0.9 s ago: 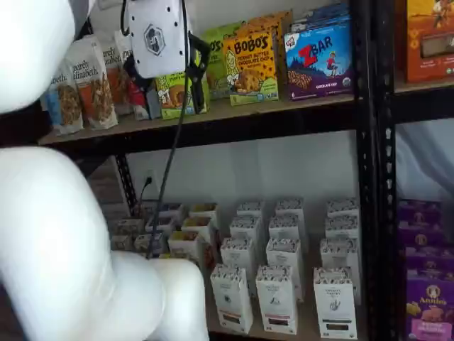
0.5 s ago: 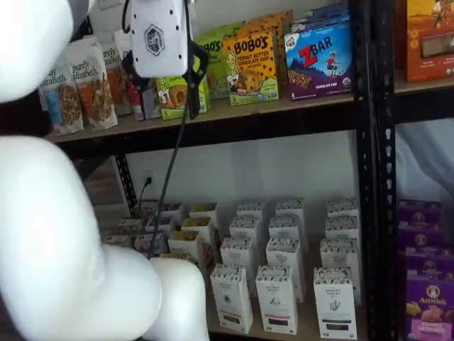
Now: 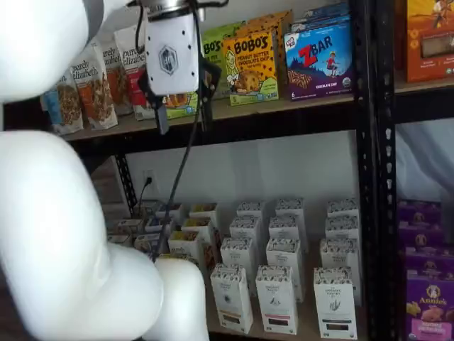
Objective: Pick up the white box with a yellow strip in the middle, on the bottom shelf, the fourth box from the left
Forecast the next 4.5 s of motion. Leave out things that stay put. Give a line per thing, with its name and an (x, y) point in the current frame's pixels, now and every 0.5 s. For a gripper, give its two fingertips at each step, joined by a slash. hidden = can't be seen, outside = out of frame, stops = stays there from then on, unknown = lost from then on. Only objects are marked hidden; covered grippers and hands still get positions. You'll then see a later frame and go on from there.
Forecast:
gripper: (167, 126)/(207, 124) (184, 154)/(222, 152) (191, 176)/(227, 174) (191, 198)/(225, 198) (192, 216)/(224, 215) (201, 221)/(231, 220) (207, 234)/(236, 233) (209, 251)/(236, 251) (210, 258)/(236, 258) (211, 258)/(236, 258)

